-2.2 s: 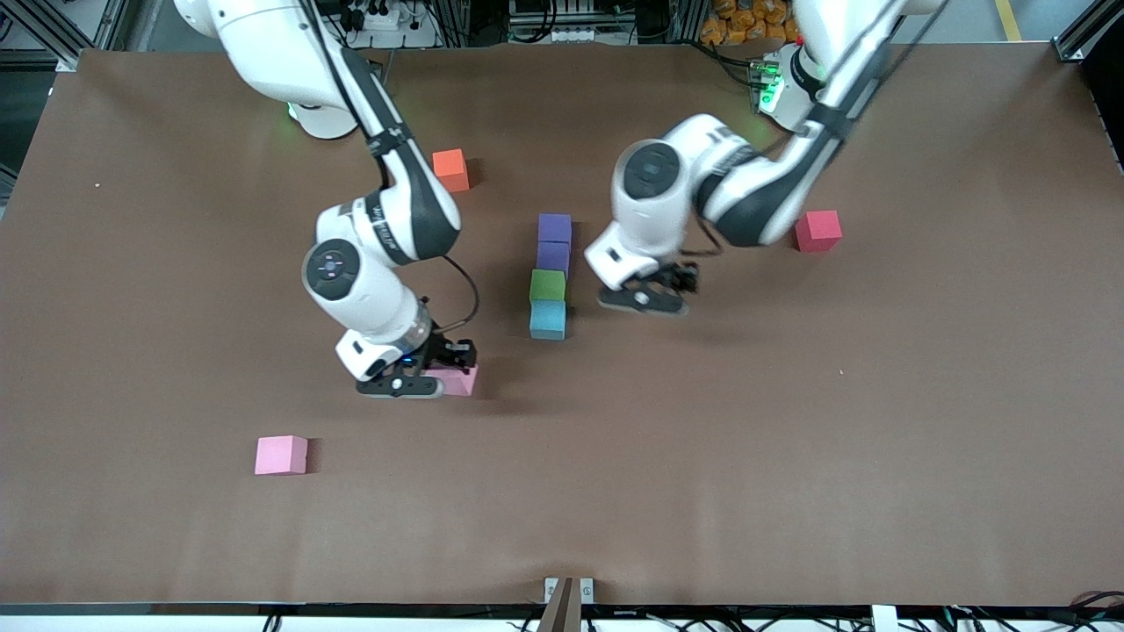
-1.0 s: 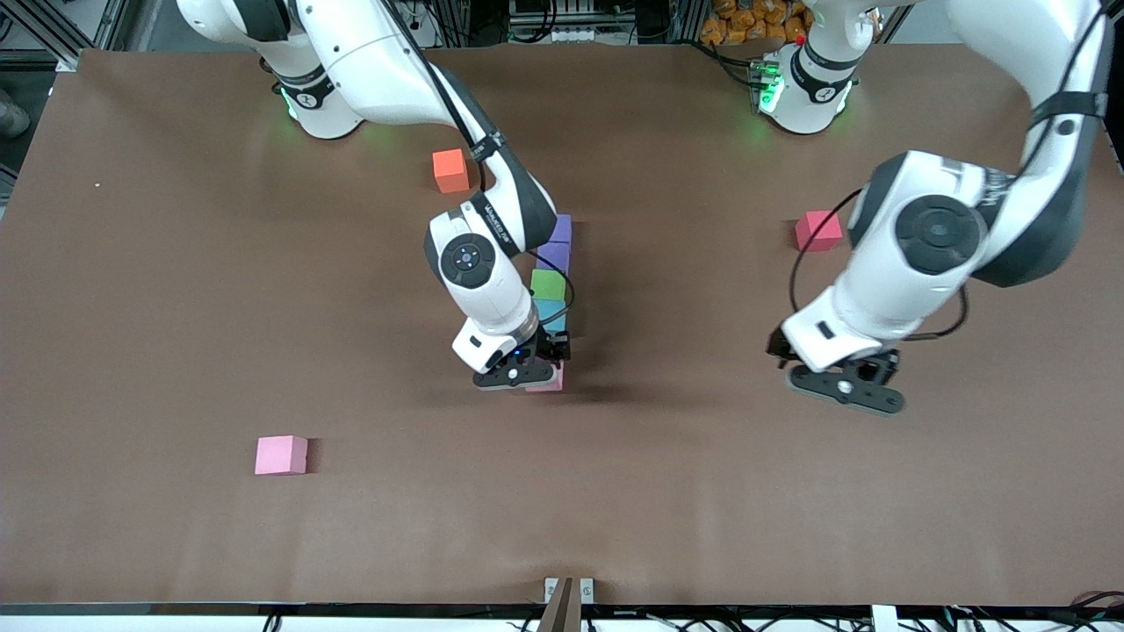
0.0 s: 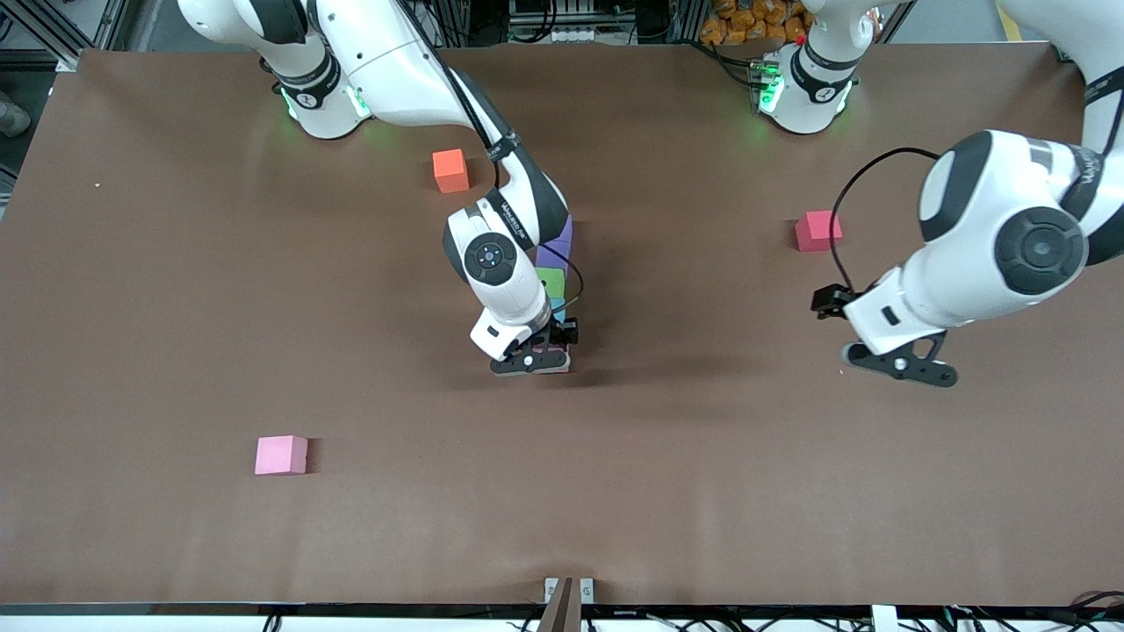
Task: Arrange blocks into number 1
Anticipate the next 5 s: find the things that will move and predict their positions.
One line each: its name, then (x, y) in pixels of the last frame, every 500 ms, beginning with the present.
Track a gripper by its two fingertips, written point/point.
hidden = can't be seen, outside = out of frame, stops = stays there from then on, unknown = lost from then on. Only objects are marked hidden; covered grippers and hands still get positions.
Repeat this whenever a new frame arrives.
robot's left gripper: (822, 314)/(883, 329) (792, 289)/(849, 305) (762, 278)/(816, 296) (744, 284)/(797, 301) (814, 313)/(865, 330) (795, 290)/(841, 306) (799, 277)/(842, 291) (813, 262)/(858, 270) (824, 254)/(872, 260) (822, 251)/(870, 252) (809, 243)/(856, 243)
robot's right gripper: (535, 352)/(563, 349) (525, 350)/(568, 345) (524, 351)/(568, 346) (470, 355)/(520, 355) (338, 313)/(395, 315) (212, 251)/(274, 260) (124, 204)/(191, 215) (71, 204)/(140, 216) (31, 234)/(103, 242) (32, 254)/(105, 263) (33, 253)/(107, 262)

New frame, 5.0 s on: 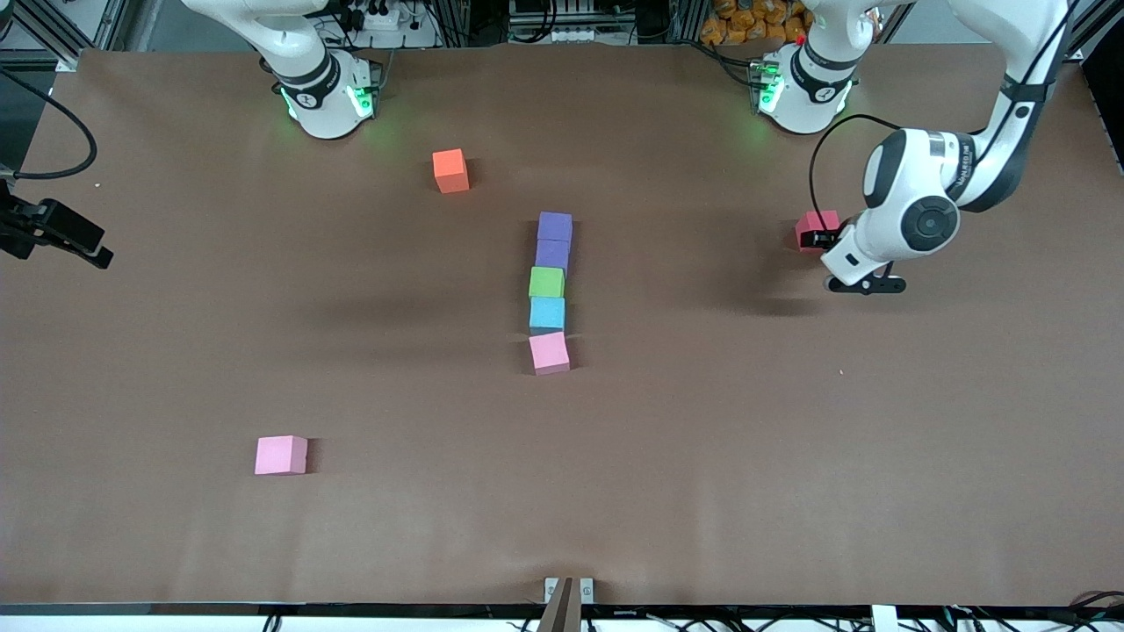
robot's left gripper: (811, 244)/(857, 244) (805, 241)/(851, 240) (803, 239)/(848, 238) (802, 238)/(847, 237) (800, 238)/(844, 236) (792, 240)/(837, 239) (788, 250)/(833, 250) (807, 293)/(859, 293) (829, 338)/(891, 339) (898, 266)/(974, 266) (922, 242)/(999, 240)
robot's right gripper: (33, 253)/(107, 262) (34, 253)/(108, 262) (37, 253)/(111, 262) (37, 253)/(110, 261) (36, 251)/(110, 259) (60, 243)/(130, 249) (64, 238)/(132, 244) (70, 238)/(139, 243) (57, 232)/(125, 239) (52, 234)/(120, 242) (44, 252)/(112, 259)

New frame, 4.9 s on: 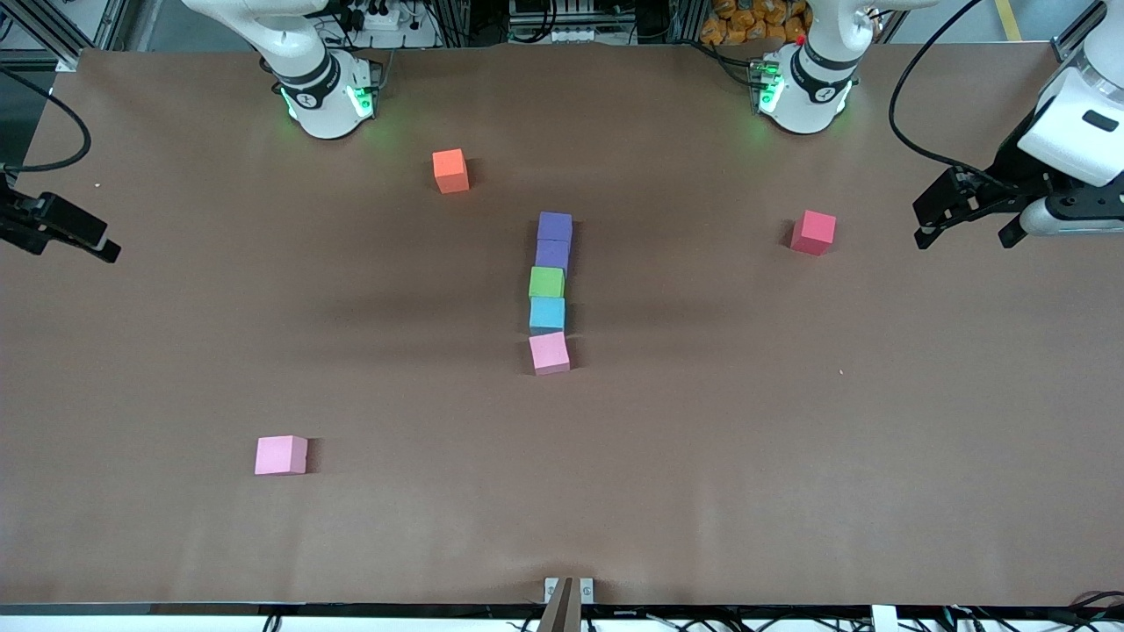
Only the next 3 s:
robot's left gripper: (921, 245)/(998, 243) (918, 224)/(995, 222) (917, 223)/(995, 221) (924, 224)/(1001, 222) (936, 227)/(1013, 222) stops

